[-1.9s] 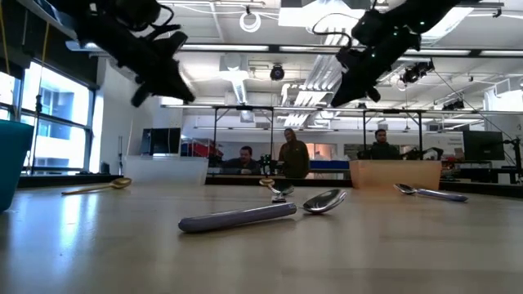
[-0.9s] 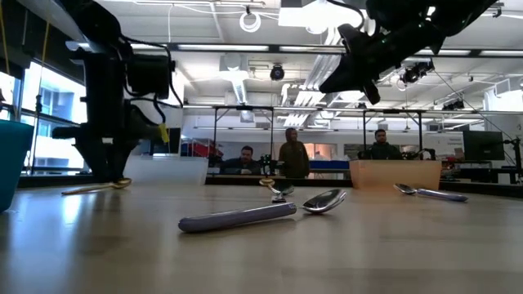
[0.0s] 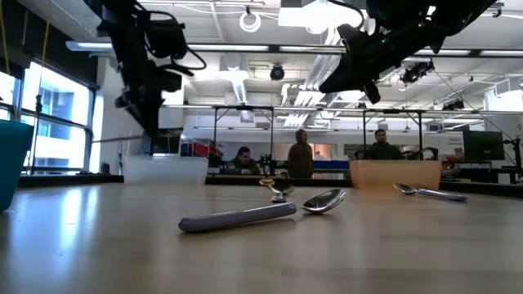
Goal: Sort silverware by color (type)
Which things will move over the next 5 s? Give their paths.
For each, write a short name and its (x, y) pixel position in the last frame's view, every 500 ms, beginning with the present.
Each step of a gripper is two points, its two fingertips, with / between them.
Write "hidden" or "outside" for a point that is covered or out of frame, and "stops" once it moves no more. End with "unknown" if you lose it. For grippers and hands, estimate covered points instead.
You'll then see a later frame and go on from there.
gold spoon: (141, 136) (153, 147) (165, 158) hidden hidden hidden hidden hidden hidden hidden hidden
purple-handled spoon: (430, 193) (430, 193) (430, 193) (430, 193) (430, 193) (428, 192) (416, 187) (383, 144) (335, 77) (297, 23) (297, 19)
robot's left gripper: (154, 138)/(154, 138) (179, 138)/(179, 138) (181, 167)/(181, 167) (179, 148)/(182, 149) (210, 94)/(211, 93) (226, 95)/(226, 95) (238, 79)/(238, 79) (242, 74)/(242, 73) (271, 43)/(271, 26) (296, 43)/(295, 20) (308, 27)/(307, 20)
robot's right gripper: (320, 91)/(320, 91) (320, 91)/(320, 91) (320, 91)/(320, 91) (331, 106)/(332, 108) (412, 155)/(425, 156) (422, 185)/(436, 184) (419, 199)/(421, 199) (348, 142)/(350, 143) (295, 33)/(295, 36) (295, 24)/(295, 27) (295, 19)/(295, 23)

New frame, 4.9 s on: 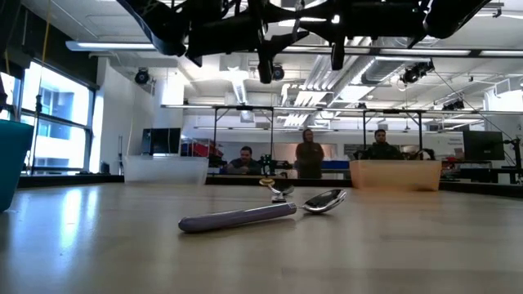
purple-handled spoon: (297, 19) (296, 20) (238, 18) (147, 10) (83, 11) hidden hidden hidden hidden hidden hidden
robot's left gripper: (309, 30)/(308, 15) (302, 28)/(301, 22) (251, 46)/(252, 41) outside outside outside outside outside (55, 2)/(56, 1) (165, 32)/(165, 32) (211, 59)/(211, 59)
robot's right gripper: (295, 20)/(295, 23) (296, 21)/(296, 29) (293, 0)/(294, 14) (297, 9)/(297, 10) (299, 23)/(299, 23) (299, 26)/(299, 26) (299, 26)/(299, 26) (302, 32)/(302, 32) (306, 49)/(306, 49) (306, 55)/(306, 55) (313, 68)/(313, 68)

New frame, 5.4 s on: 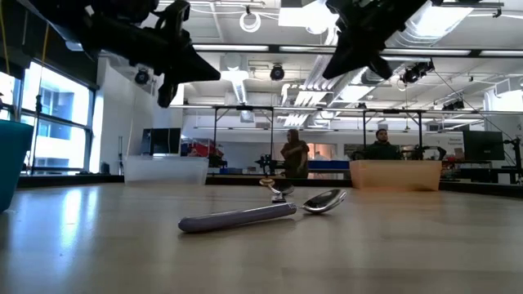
silver spoon: (280, 194) (280, 194) (280, 194) (280, 194) (280, 194) (280, 194) (280, 194) (299, 180) (317, 167) hidden hidden
robot's left gripper: (220, 76)/(220, 76) (223, 80)/(223, 80) (221, 83)/(221, 83) (218, 89)/(218, 89) (217, 92)/(217, 92) (215, 94)/(215, 94) (215, 95)/(215, 95) (214, 96)/(214, 96) (214, 96)/(214, 96) (214, 97)/(214, 97) (211, 105)/(211, 105)
robot's right gripper: (325, 78)/(325, 78) (321, 104)/(325, 108) (309, 133)/(325, 143) (297, 152)/(317, 163) (294, 151)/(314, 162) (290, 174)/(311, 185) (283, 191)/(306, 197) (301, 200)/(307, 201) (321, 168)/(321, 168) (372, 145)/(372, 145) (384, 164)/(384, 164)

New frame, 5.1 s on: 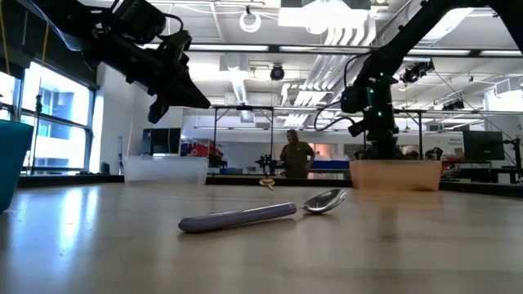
gold spoon: (267, 184) (267, 184) (267, 184) (268, 183) (270, 182) (271, 181) (253, 130) (222, 47) (213, 38) (212, 33) (187, 82)
robot's left gripper: (210, 106)/(210, 106) (207, 98)/(207, 98) (207, 96)/(207, 96) (207, 96)/(207, 96) (207, 96)/(207, 96) (207, 96)/(207, 96) (213, 81)/(215, 78) (220, 59)/(224, 43) (214, 61)/(220, 49) (215, 50)/(215, 49) (160, 92)/(161, 92)
robot's right gripper: (388, 166)/(388, 165) (362, 145)/(369, 145) (288, 126)/(299, 132) (271, 158)/(287, 166) (263, 183)/(276, 186) (273, 186)/(273, 186) (253, 132)/(253, 132) (222, 48)/(222, 48) (212, 35)/(212, 35) (210, 31)/(212, 35) (256, 32)/(259, 38)

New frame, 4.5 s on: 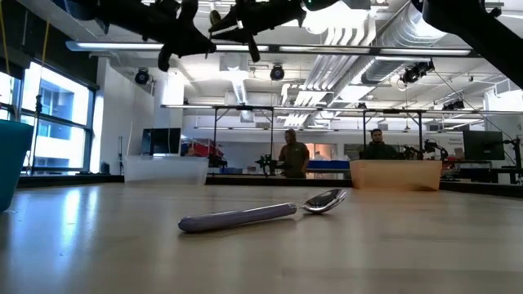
gold spoon: (212, 33) (187, 82) (162, 131) (153, 158) hidden hidden hidden hidden hidden hidden hidden
purple-handled spoon: (263, 212) (263, 212) (263, 212) (263, 212) (263, 212) (263, 212) (263, 212) (238, 211) (174, 206) (145, 207) (140, 211)
robot's left gripper: (215, 50)/(215, 49) (160, 92)/(161, 92) (147, 145)/(147, 145) (152, 155)/(153, 155) (179, 92)/(181, 89) (208, 80)/(210, 77) (275, 141)/(298, 128) (269, 222)/(294, 219) (209, 131)/(210, 131) (132, 27)/(136, 25) (184, 163)/(216, 158)
robot's right gripper: (210, 31)/(212, 35) (256, 32)/(259, 38) outside (299, 1)/(300, 2) (298, 13)/(298, 13) (338, 28)/(338, 28) (348, 24)/(348, 24) (355, 29)/(355, 29) (369, 5)/(369, 5) outside (377, 2)/(377, 2)

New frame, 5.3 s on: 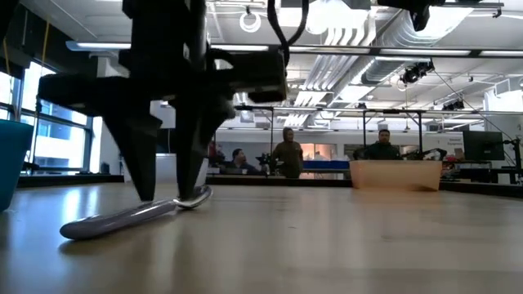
purple-handled spoon: (137, 214) (149, 212) (165, 155) (43, 16) hidden hidden hidden hidden hidden hidden hidden
robot's left gripper: (156, 197)/(186, 196) (159, 221)/(177, 222) (189, 166)/(194, 165) outside outside outside (126, 9)/(127, 3) (237, 29)/(237, 29) (212, 67)/(212, 67) (167, 88)/(167, 88) (153, 84)/(153, 84)
robot's right gripper: (376, 2)/(376, 2) outside outside outside outside outside outside (340, 5)/(340, 5) (344, 52)/(344, 52) (384, 77)/(384, 77) (399, 79)/(399, 79)

